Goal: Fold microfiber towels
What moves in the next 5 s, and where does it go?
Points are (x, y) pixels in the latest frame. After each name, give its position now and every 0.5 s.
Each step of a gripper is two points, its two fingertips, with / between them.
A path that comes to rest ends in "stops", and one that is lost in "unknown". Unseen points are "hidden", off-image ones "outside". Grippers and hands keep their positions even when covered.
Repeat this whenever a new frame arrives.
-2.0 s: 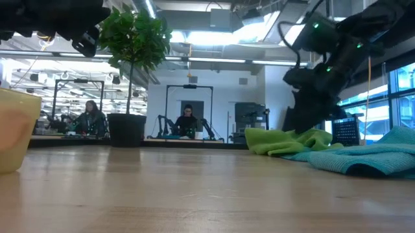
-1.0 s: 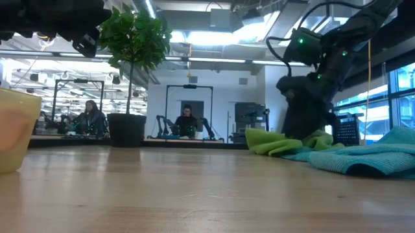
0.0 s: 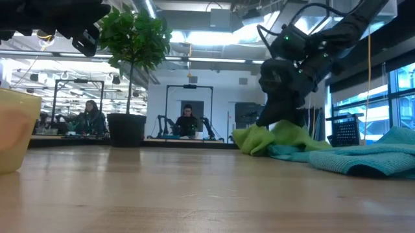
green microfiber towel: (278, 138) (261, 129) (231, 111) (226, 106) (218, 104) (217, 105) (208, 109) (198, 114) (192, 116) stops
robot's left gripper: (108, 7)/outside (114, 7)/outside (165, 22)/(158, 11) (188, 2)/outside (195, 22)/(205, 24) (194, 21)/(202, 23) (199, 23)/(199, 23) (179, 30)/(179, 30) (166, 28)/(166, 28) (167, 29)/(167, 29) (159, 31)/(159, 31)
robot's right gripper: (257, 124)/(257, 125) (240, 87)/(240, 87) (220, 22)/(220, 22) (205, 7)/(205, 7) (201, 14)/(201, 14) (200, 17)/(200, 17) (201, 18)/(201, 19) (213, 35)/(216, 45) (187, 54)/(193, 64) (182, 97)/(191, 99) (213, 133)/(218, 129)

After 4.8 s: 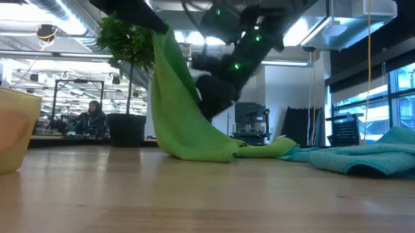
green microfiber towel: (191, 116) (189, 113) (197, 102) (179, 64) (182, 75) (191, 97) (195, 115) (196, 112) (197, 108) (196, 104) (195, 104)
robot's left gripper: (166, 30)/(166, 30) (148, 23)/(148, 23) (138, 26)/(138, 26) outside (110, 14)/(110, 14) (140, 56)/(138, 55) (172, 90)/(172, 90) (174, 95)/(171, 91) (179, 93)/(174, 88) (192, 71)/(180, 63) (185, 46)/(165, 32)
robot's right gripper: (196, 125)/(204, 122) (214, 128)/(214, 128) (223, 67)/(223, 66) (220, 14)/(220, 14) (233, 68)/(233, 68) (223, 81)/(223, 81) (210, 54)/(210, 54) (208, 48)/(208, 48) (207, 39)/(207, 40) (207, 33)/(207, 34) (209, 36)/(210, 36)

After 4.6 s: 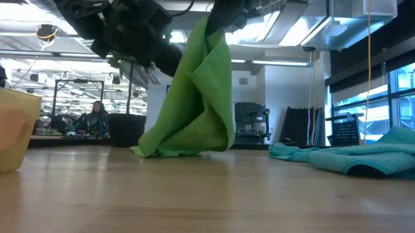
green microfiber towel: (196, 104) (195, 104) (194, 105) (193, 106) (194, 108) (200, 112) (205, 116) (203, 113) (192, 104) (181, 94) (186, 80)
robot's left gripper: (192, 64)/(180, 55) (181, 49)/(160, 35) (180, 84)/(167, 75) (173, 116)/(162, 109) (163, 105)/(162, 105) (167, 100)/(167, 100) (164, 80)/(164, 80) (152, 81)/(152, 81) (151, 75)/(151, 75) (146, 33)/(146, 33) (135, 28)/(135, 28)
robot's right gripper: (207, 33)/(207, 34) (211, 38)/(211, 38) (211, 38)/(211, 38) (208, 36)/(208, 36) (211, 39)/(211, 39) (223, 68)/(228, 72) (254, 122)/(262, 124) (275, 132)/(280, 134) (300, 131)/(301, 131) (259, 66)/(259, 66) (246, 38)/(246, 38)

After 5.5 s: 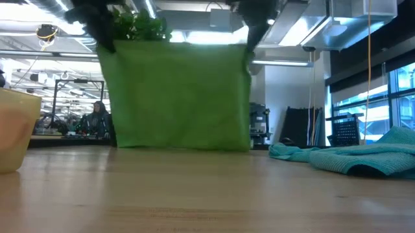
green microfiber towel: (178, 96) (156, 119) (153, 122) (150, 124) (148, 127) (148, 136) (146, 145) (143, 150) stops
robot's left gripper: (113, 53)/(113, 53) (55, 94)/(55, 94) outside (42, 92)/(42, 92) (61, 100)/(61, 100) (72, 117)/(72, 117) (68, 123)/(68, 123) (77, 113)/(74, 115) (110, 56)/(107, 53) (119, 20)/(112, 13) (119, 54)/(115, 51)
robot's right gripper: (250, 54)/(250, 54) (256, 101)/(255, 101) (273, 103)/(273, 103) (261, 103)/(261, 103) (248, 108)/(248, 108) (249, 132)/(249, 132) (241, 133)/(242, 133) (243, 127)/(245, 125) (227, 90)/(229, 91) (208, 33)/(207, 38) (209, 50)/(208, 54)

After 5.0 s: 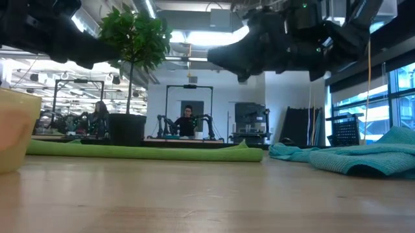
robot's left gripper: (120, 55)/(116, 52) (122, 49)/(118, 49) (130, 42)/(128, 38) (125, 37)/(122, 32) (125, 36)/(122, 31) (127, 33)/(123, 27) (125, 22)/(120, 16) (121, 16)/(114, 9) (122, 17)/(115, 10) (123, 21)/(117, 14) (123, 25)/(117, 18)
robot's right gripper: (209, 52)/(208, 56) (203, 18)/(203, 21) (192, 15)/(191, 20) (189, 3)/(188, 10) (204, 13)/(202, 20) (215, 37)/(213, 42) (214, 41)/(213, 46) (214, 49)/(212, 54) (213, 64)/(213, 68) (213, 67)/(213, 71) (214, 78)/(214, 80)

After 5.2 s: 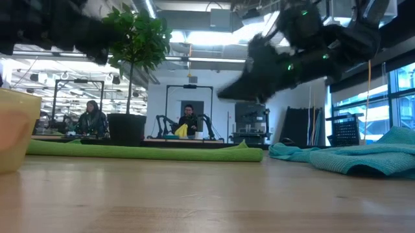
robot's left gripper: (122, 36)/(116, 31) (129, 86)/(126, 83) (108, 126)/(106, 124) (103, 127)/(101, 125) (89, 136)/(88, 135) (83, 138)/(81, 138) (94, 133)/(93, 133) (98, 130)/(97, 130) (99, 125)/(98, 125) (108, 120)/(106, 120) (108, 125)/(107, 125)
robot's right gripper: (218, 96)/(219, 98) (233, 127)/(235, 127) (236, 132)/(237, 132) (234, 143)/(235, 143) stops

